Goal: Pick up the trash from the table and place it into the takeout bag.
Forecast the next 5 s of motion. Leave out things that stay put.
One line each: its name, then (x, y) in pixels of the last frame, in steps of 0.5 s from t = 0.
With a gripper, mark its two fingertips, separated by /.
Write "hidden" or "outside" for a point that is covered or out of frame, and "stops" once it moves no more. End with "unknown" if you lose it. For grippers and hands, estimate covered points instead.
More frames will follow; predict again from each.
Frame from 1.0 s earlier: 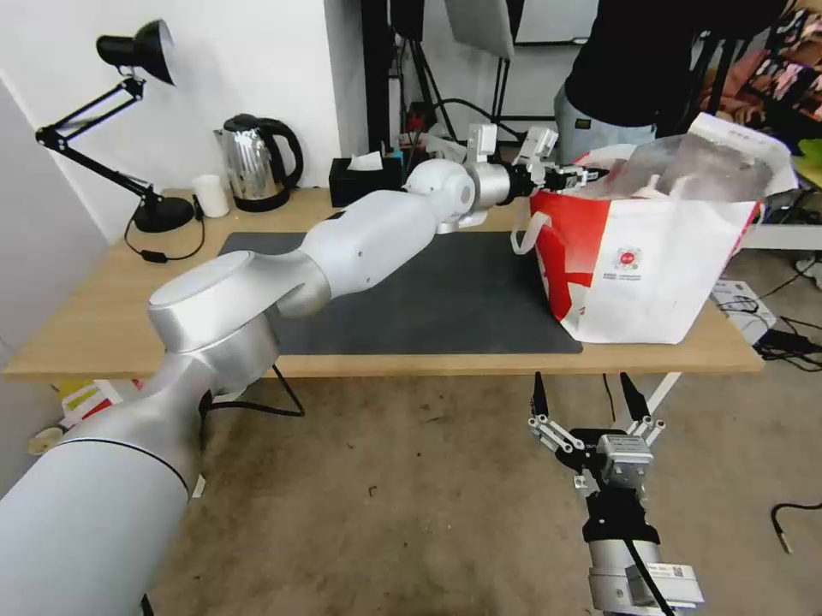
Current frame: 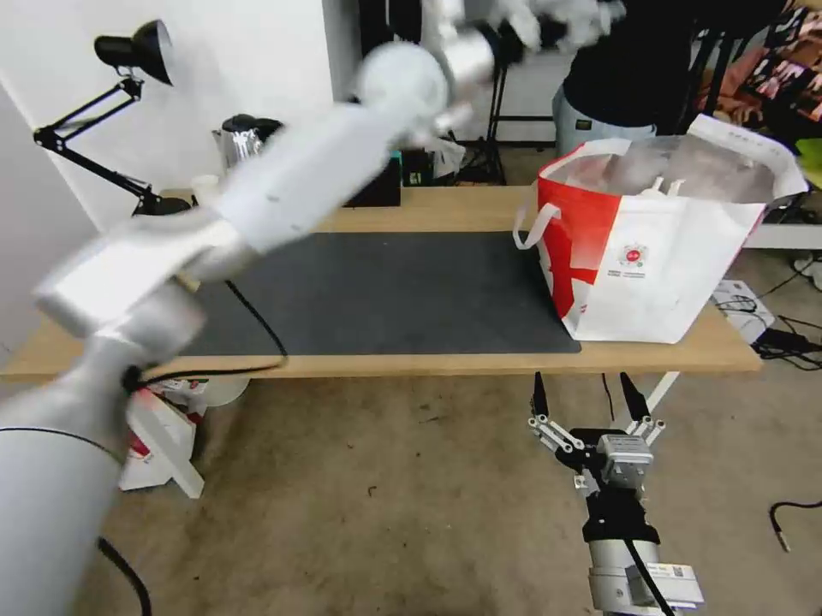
robot's left gripper: (568, 1)/outside outside (218, 33)/(293, 63) (179, 166)/(252, 176) (161, 301)/(235, 295) (196, 341)/(269, 335) (237, 372)/(304, 370) (243, 386)/(307, 383) (241, 382)/(306, 377) (240, 376)/(305, 374) (236, 383)/(301, 383)

